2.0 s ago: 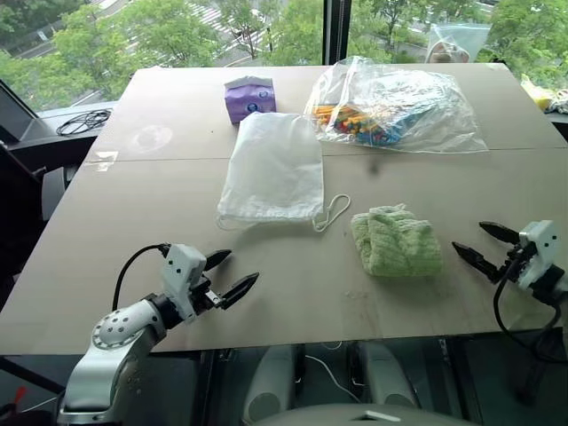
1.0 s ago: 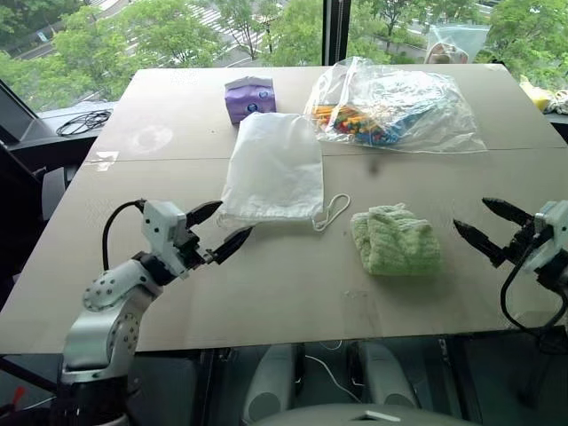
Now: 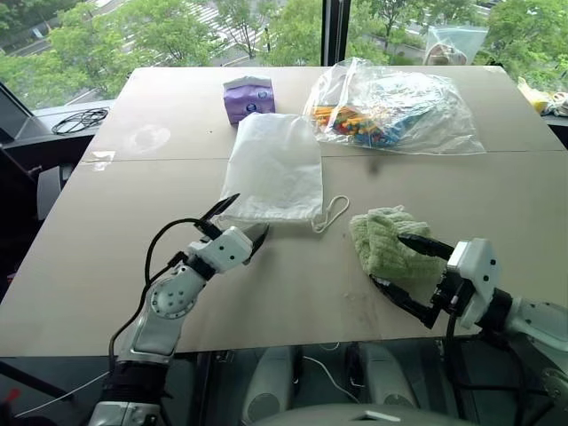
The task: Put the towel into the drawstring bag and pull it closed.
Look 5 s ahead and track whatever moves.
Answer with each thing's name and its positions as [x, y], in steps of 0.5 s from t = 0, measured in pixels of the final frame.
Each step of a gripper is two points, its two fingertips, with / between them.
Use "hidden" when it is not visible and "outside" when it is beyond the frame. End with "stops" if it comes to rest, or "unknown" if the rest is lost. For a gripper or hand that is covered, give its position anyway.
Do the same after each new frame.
white drawstring bag: [274, 170] [274, 170] [276, 168] [278, 161] [282, 154] [253, 152] [210, 162] [224, 169] [248, 169] [259, 168] [266, 163]
green towel: [396, 242] [396, 242] [396, 242] [396, 243] [396, 244] [394, 243] [393, 240] [388, 234] [377, 234] [369, 235] [341, 228]
left gripper: [240, 193]/[269, 225] [238, 190]/[266, 218] [241, 191]/[267, 220] [255, 180]/[268, 202] [269, 174]/[270, 183] [238, 150]/[240, 153] [201, 147]/[204, 149] [224, 165]/[227, 167] [252, 181]/[252, 185] [265, 187]/[265, 192] [269, 186]/[268, 190]
right gripper: [369, 275]/[398, 236] [368, 268]/[398, 232] [367, 265]/[398, 230] [365, 260]/[396, 225] [375, 250]/[408, 219] [395, 242]/[425, 222] [384, 242]/[402, 228] [385, 237]/[394, 232] [373, 236]/[379, 230] [366, 236]/[372, 230] [347, 231]/[350, 225]

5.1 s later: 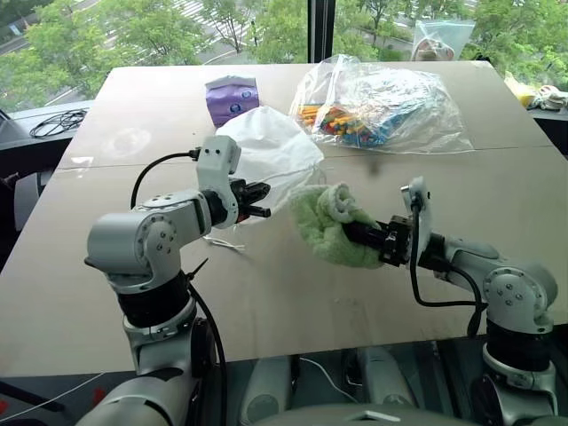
white drawstring bag: [268, 162] [275, 163] [284, 158] [301, 154] [319, 151] [313, 160] [314, 164] [310, 171] [307, 171] [306, 169] [304, 166]
green towel: [335, 226] [328, 218] [337, 200] [335, 184] [333, 167] [324, 170] [320, 172] [313, 175] [311, 176] [311, 174] [310, 170]
left gripper: [270, 185]/[269, 190] [286, 183]/[285, 186] [300, 184]/[299, 187] [316, 185]/[315, 188] [332, 185]/[331, 189] [334, 172]/[333, 176] [329, 156]/[328, 159] [326, 154]/[325, 157] [325, 153]/[324, 157] [323, 148]/[322, 152] [321, 143]/[321, 146]
right gripper: [342, 230]/[344, 224] [332, 221]/[336, 215] [342, 205]/[346, 199] [340, 190]/[345, 184] [339, 175]/[343, 170] [329, 171]/[334, 166] [319, 166]/[326, 162] [334, 204]/[352, 190] [342, 218]/[362, 202] [337, 205]/[349, 195] [335, 194]/[338, 190]

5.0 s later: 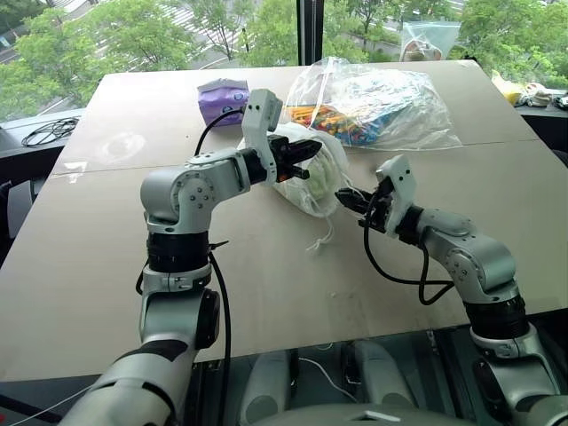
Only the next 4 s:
white drawstring bag: [304, 166] [296, 161] [288, 159] [288, 160] [289, 160] [292, 143] [288, 131] [284, 135] [289, 151]
green towel: [310, 170] [301, 168] [293, 168] [293, 169] [294, 169] [294, 149] [289, 136] [285, 140] [291, 155]
left gripper: [321, 143]/[321, 146] [299, 156]/[313, 166] [279, 204]/[296, 218] [281, 218]/[301, 229] [299, 221]/[308, 226] [254, 186]/[257, 189] [190, 145]/[194, 147] [141, 137]/[146, 137] [142, 170]/[148, 171]
right gripper: [335, 194]/[338, 190] [353, 167]/[357, 163] [362, 155]/[365, 150] [358, 154]/[362, 150] [355, 154]/[359, 150] [393, 130]/[397, 127] [435, 109]/[439, 108] [464, 114]/[469, 114] [440, 143]/[447, 141]

